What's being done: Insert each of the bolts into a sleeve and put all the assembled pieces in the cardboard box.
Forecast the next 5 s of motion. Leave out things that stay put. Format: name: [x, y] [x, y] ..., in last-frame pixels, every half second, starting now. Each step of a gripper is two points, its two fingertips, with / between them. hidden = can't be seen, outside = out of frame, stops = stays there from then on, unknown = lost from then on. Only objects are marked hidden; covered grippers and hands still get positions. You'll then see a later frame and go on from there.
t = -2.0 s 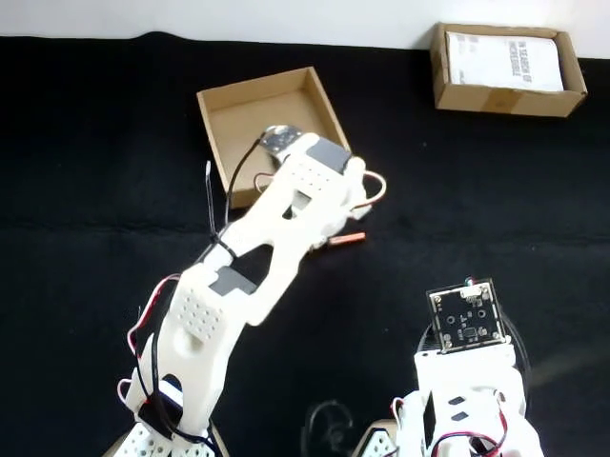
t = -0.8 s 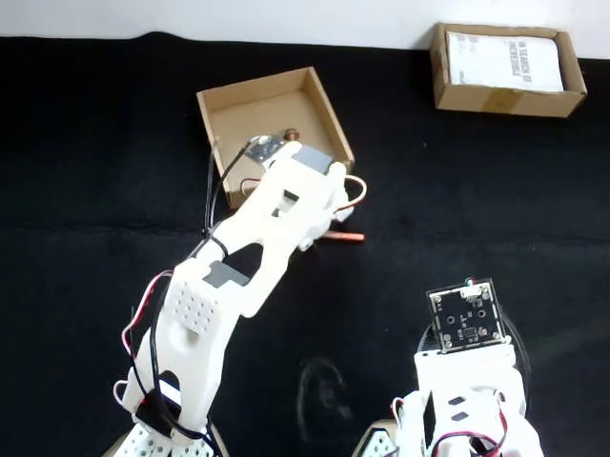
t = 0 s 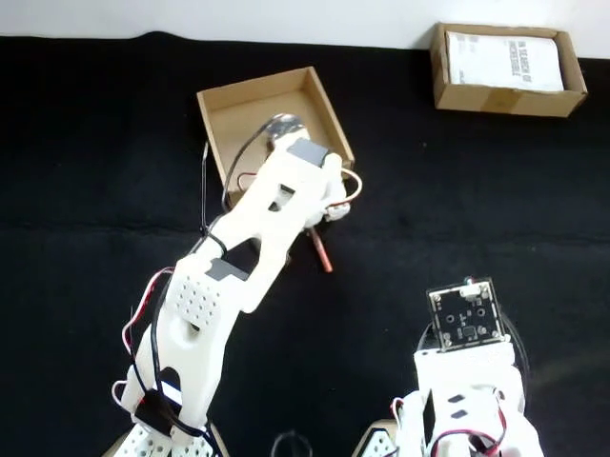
copper bolt: [317, 244] [320, 237] hidden hidden [328, 131] [336, 132] [342, 142] [351, 156] [363, 167] [363, 179] [360, 192]
black sleeve: hidden hidden hidden [381, 205] [359, 207] [357, 208] [357, 210] [357, 212] hidden hidden hidden
left gripper: [304, 227]/[317, 221] [316, 219]/[330, 223] [310, 190]/[323, 195] [310, 156]/[323, 160] [321, 130]/[336, 132] [328, 127]/[346, 131] [333, 138]/[353, 142] [342, 150]/[362, 157] [355, 160]/[375, 169] [352, 171]/[374, 183] [335, 182]/[372, 211]
right gripper: [438, 320]/[458, 316] [436, 280]/[456, 277] [402, 232]/[425, 230] [366, 206]/[392, 204] [343, 209]/[369, 208] [341, 210]/[368, 208] [342, 213]/[367, 211] stops

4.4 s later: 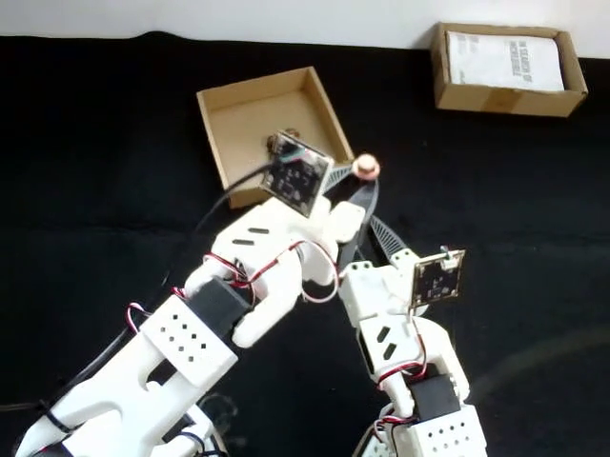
copper bolt: [364, 176] [361, 189] [357, 202] [360, 189] [373, 135] hidden hidden hidden hidden hidden hidden
black sleeve: hidden hidden hidden [359, 197] [371, 143] hidden hidden hidden hidden hidden hidden
left gripper: [356, 169]/[375, 177] [338, 180]/[373, 206] [321, 191]/[371, 234] [276, 204]/[323, 246] [188, 220]/[207, 232] [155, 233]/[163, 233] [158, 244]/[167, 244] [162, 254]/[171, 254] stops
right gripper: [341, 217]/[368, 214] [340, 217]/[367, 215] [339, 216]/[366, 215] [343, 195]/[370, 194] [355, 142]/[383, 142] [345, 131]/[372, 130] [322, 148]/[345, 146] [299, 165]/[318, 161] [297, 170]/[319, 164] [296, 162]/[323, 152] [284, 185]/[310, 172]

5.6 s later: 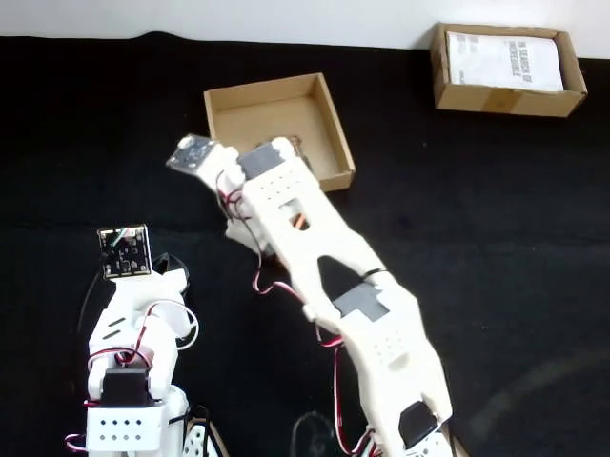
left gripper: [162, 254]/[171, 254] [162, 254]/[171, 254] [162, 254]/[171, 254] [162, 254]/[171, 254] [162, 254]/[171, 254] [173, 252]/[181, 252] [209, 215]/[218, 216] [251, 179]/[261, 180] [296, 184]/[307, 185] [285, 206]/[303, 206] [287, 214]/[309, 214]
right gripper: [259, 244]/[282, 228] [254, 254]/[275, 237] [261, 244]/[276, 233] [290, 211]/[307, 200] [353, 193]/[373, 184] [426, 217]/[449, 212] [435, 278]/[458, 274] [429, 323]/[452, 318] [440, 327]/[463, 324] stops

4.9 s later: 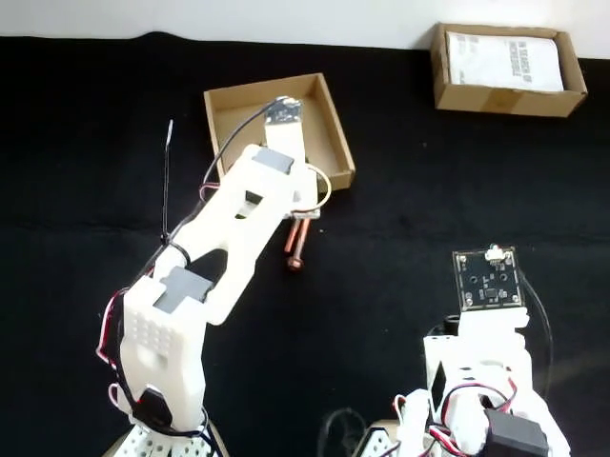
copper bolt: [301, 242] [301, 242] [301, 242] [310, 244] [325, 247] [344, 250] [358, 251] [356, 251] [356, 251] hidden hidden
left gripper: [287, 214]/[309, 213] [289, 215]/[310, 216] [292, 216]/[312, 220] [301, 221]/[320, 226] [316, 230]/[333, 234] [333, 237]/[348, 242] [342, 236]/[360, 247] [338, 232]/[359, 249] [341, 234]/[357, 248] [369, 233]/[380, 244] [379, 225]/[384, 240]

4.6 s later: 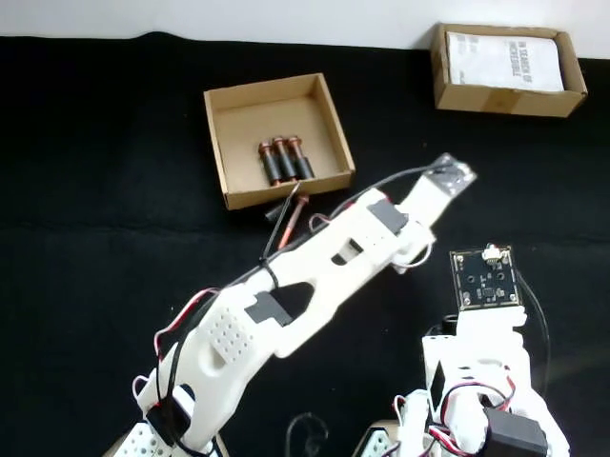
copper bolt: hidden hidden [400, 225] [400, 225] [400, 225] hidden hidden hidden hidden hidden [287, 114]
black sleeve: [451, 326] [454, 325] [456, 325] [457, 325] [457, 325] [457, 325] [457, 325] [457, 325] [448, 297] [416, 263] [379, 228]
left gripper: [376, 233]/[386, 244] [379, 223]/[384, 239] [383, 213]/[381, 235] [386, 207]/[380, 231] [392, 211]/[388, 229] [395, 216]/[392, 230] [396, 219]/[393, 231] [365, 181]/[373, 191] [343, 155]/[356, 161] [313, 131]/[327, 133] [280, 109]/[295, 105]
right gripper: [439, 327]/[462, 324] [442, 326]/[465, 323] [445, 325]/[468, 323] [446, 325]/[469, 323] [446, 325]/[469, 323] [446, 325]/[469, 323] [446, 325]/[469, 323] [446, 325]/[469, 323] [436, 297]/[460, 295] [403, 261]/[428, 260] [365, 224]/[391, 225]

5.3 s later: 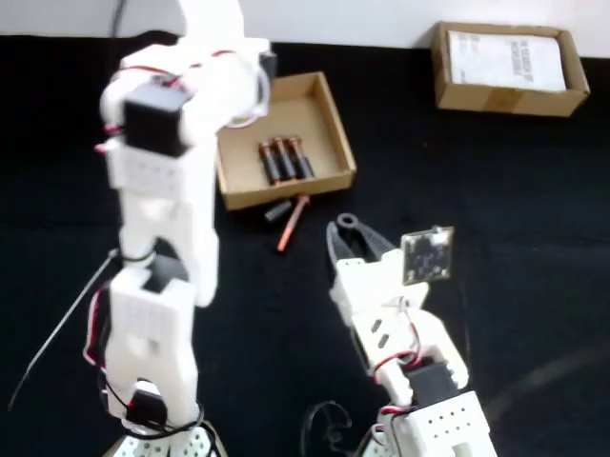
copper bolt: hidden [112, 8] hidden hidden [205, 111] [315, 106] [369, 105] hidden hidden hidden [355, 203]
left gripper: [242, 87]/[257, 87] [138, 40]/[164, 42] outside outside [199, 85]/[219, 78] [309, 96]/[326, 93] [359, 126]/[375, 128] [359, 150]/[375, 152] [356, 170]/[372, 172] [351, 188]/[367, 190] [347, 201]/[363, 203]

